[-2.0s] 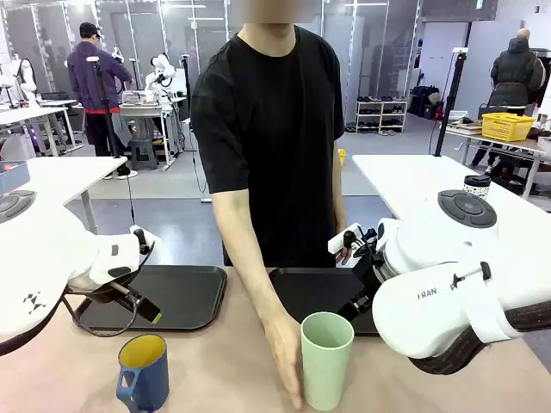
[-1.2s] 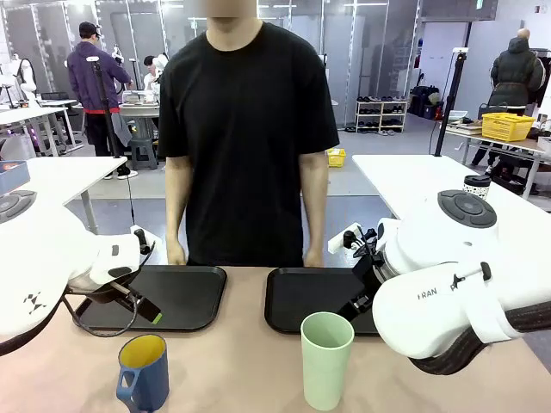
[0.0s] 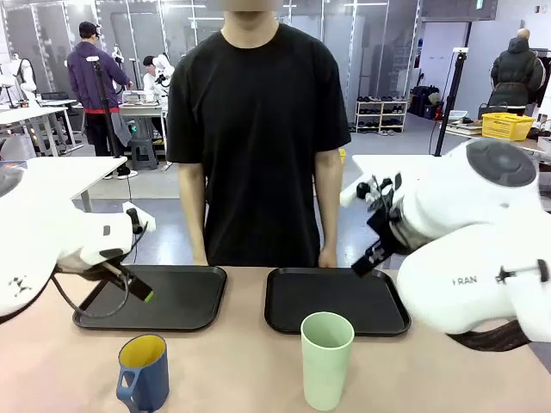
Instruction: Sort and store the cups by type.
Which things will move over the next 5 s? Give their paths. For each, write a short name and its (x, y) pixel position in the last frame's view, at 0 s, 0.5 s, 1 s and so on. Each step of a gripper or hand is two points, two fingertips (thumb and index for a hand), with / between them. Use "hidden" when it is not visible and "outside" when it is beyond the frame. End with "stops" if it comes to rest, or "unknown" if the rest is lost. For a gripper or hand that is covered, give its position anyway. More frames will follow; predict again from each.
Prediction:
hand on the left: (207, 274)/(203, 284) (206, 274)/(201, 285) (203, 275)/(199, 285) (202, 275)/(197, 286) (202, 275)/(198, 286) (202, 275)/(198, 285) (202, 275)/(197, 285) (194, 273)/(189, 284) (193, 273)/(188, 283) (197, 274)/(192, 284) (201, 274)/(197, 285)
hand on the right: (319, 270)/(325, 280) (315, 273)/(319, 282) (309, 272)/(313, 282) (306, 271)/(311, 281) (305, 271)/(310, 281) (301, 259)/(309, 276) (291, 230)/(311, 263) (280, 225)/(303, 260) (275, 229)/(298, 263) (276, 233)/(297, 269) (277, 237)/(296, 274)
robot's left gripper: (148, 297)/(121, 276) (147, 253)/(116, 227) (146, 243)/(114, 216) (130, 247)/(98, 224) (86, 271)/(57, 252) (83, 282)/(51, 270) (86, 286)/(54, 277) stops
robot's right gripper: (387, 243)/(357, 267) (396, 200)/(360, 232) (403, 206)/(366, 240) (420, 207)/(384, 238) (465, 241)/(434, 266) (476, 262)/(442, 277) (466, 271)/(431, 278) (465, 270)/(430, 277) (466, 270)/(430, 277) (472, 272)/(446, 294) (465, 267)/(468, 302)

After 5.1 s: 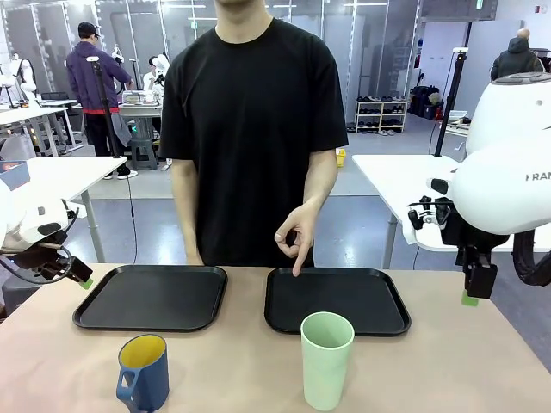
robot's right gripper: (461, 267)/(467, 302) (459, 269)/(470, 305) (453, 272)/(467, 309) (417, 305)/(439, 342) (384, 314)/(403, 351) (373, 326)/(396, 367) (362, 321)/(382, 358) (358, 322)/(377, 358) (352, 327)/(372, 363) (336, 337)/(359, 371) (329, 346)/(357, 379)

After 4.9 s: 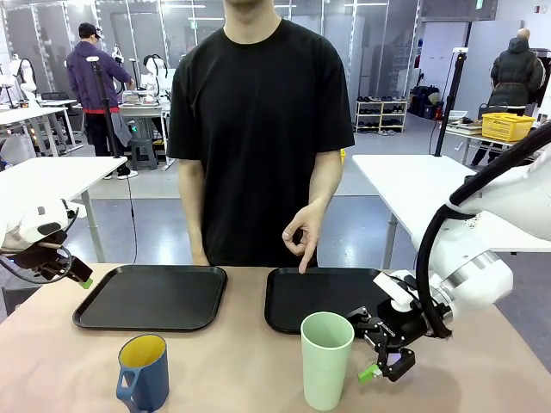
light green cup: (325, 360) (325, 360) (325, 360) (325, 361) (325, 362) (323, 361) (323, 353) (326, 322) (324, 289) stops
hand on the right: (285, 237)/(301, 273) (285, 237)/(302, 273) (284, 237)/(301, 273) (285, 237)/(302, 274) (285, 238)/(302, 274) (285, 242)/(293, 256) (317, 267)/(324, 274) (313, 271)/(318, 281) (314, 271)/(319, 281) (314, 271)/(319, 281) (309, 248)/(315, 259)
robot's right gripper: (330, 345)/(357, 378) (323, 348)/(352, 382) (311, 345)/(340, 378) (303, 352)/(334, 386) (301, 357)/(333, 391) (298, 362)/(323, 387) (299, 354)/(327, 384) (302, 321)/(326, 352) (303, 280)/(315, 310) stops

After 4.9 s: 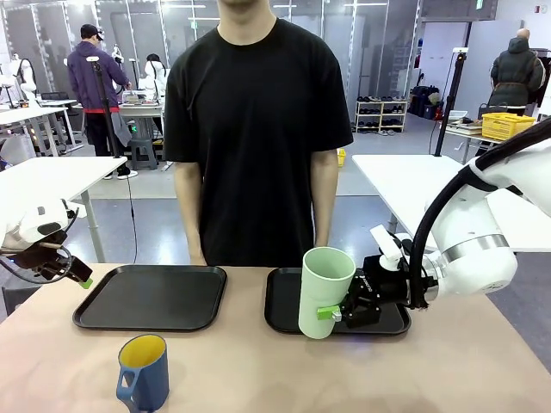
light green cup: (324, 292) (324, 292) (324, 292) (331, 276) (338, 261) (344, 251) (345, 254) (344, 262) (342, 270) stops
hand on the left: (206, 276)/(201, 286) (205, 274)/(201, 285) (195, 274)/(190, 284) (198, 274)/(194, 284) (201, 274)/(197, 285) stops
hand on the right: (313, 270)/(319, 280) (294, 161)/(299, 175) (279, 213)/(298, 243) (280, 216)/(297, 246) (281, 218)/(296, 250) (282, 219)/(296, 252) (282, 219)/(295, 252) (282, 219)/(295, 252) (281, 219)/(295, 252) (281, 219)/(294, 252) (293, 244)/(303, 260)
robot's right gripper: (304, 283)/(315, 312) (304, 283)/(315, 312) (304, 283)/(315, 312) (308, 280)/(317, 308) (321, 258)/(325, 280) (332, 243)/(334, 261) (334, 245)/(335, 261) (333, 257)/(333, 273) (333, 264)/(332, 280) (334, 266)/(332, 283) (336, 266)/(335, 284)

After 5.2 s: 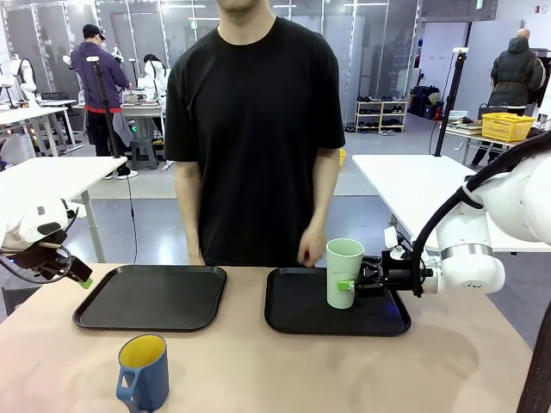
hand on the left: (204, 275)/(200, 286) (205, 275)/(201, 286) (206, 275)/(202, 286) (207, 275)/(202, 286) (207, 275)/(202, 286) (206, 275)/(201, 286) (206, 275)/(201, 285) (192, 234)/(185, 244) (180, 210)/(165, 227) (186, 249)/(159, 286) (184, 250)/(157, 287)
hand on the right: (300, 260)/(309, 266) (314, 269)/(320, 278) (315, 269)/(321, 279) (315, 269)/(321, 279) (315, 269)/(321, 279) (313, 269)/(319, 279) (312, 269)/(318, 279) (311, 269)/(317, 278) (308, 266)/(313, 273) (300, 258)/(305, 262) (297, 260)/(303, 265)
robot's right gripper: (339, 267)/(337, 284) (350, 269)/(348, 286) (373, 270)/(369, 287) (393, 274)/(385, 292) (390, 276)/(381, 295) (393, 276)/(383, 294) (393, 276)/(383, 294) (429, 279)/(421, 307) (473, 300)/(475, 332) (469, 290)/(475, 321) (472, 289)/(478, 321)

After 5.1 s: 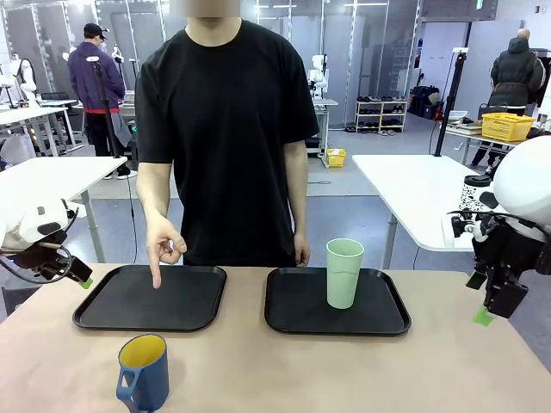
hand on the left: (183, 250)/(157, 287) (186, 256)/(158, 293) (187, 257)/(158, 294) (188, 257)/(159, 293) (190, 256)/(162, 292) (193, 255)/(165, 292) (194, 255)/(167, 291) (195, 255)/(168, 291) (197, 254)/(170, 289) stops
hand on the right: (297, 261)/(303, 266) (308, 266)/(315, 271) (314, 269)/(320, 277) (318, 270)/(323, 280) stops
robot's left gripper: (88, 285)/(55, 276) (83, 284)/(53, 272) (50, 305)/(51, 272) (51, 320)/(73, 282) (55, 321)/(77, 283) (67, 327)/(91, 289) (75, 339)/(100, 299) (90, 347)/(116, 306) (97, 355)/(122, 318) (98, 355)/(123, 318) (108, 368)/(135, 332)

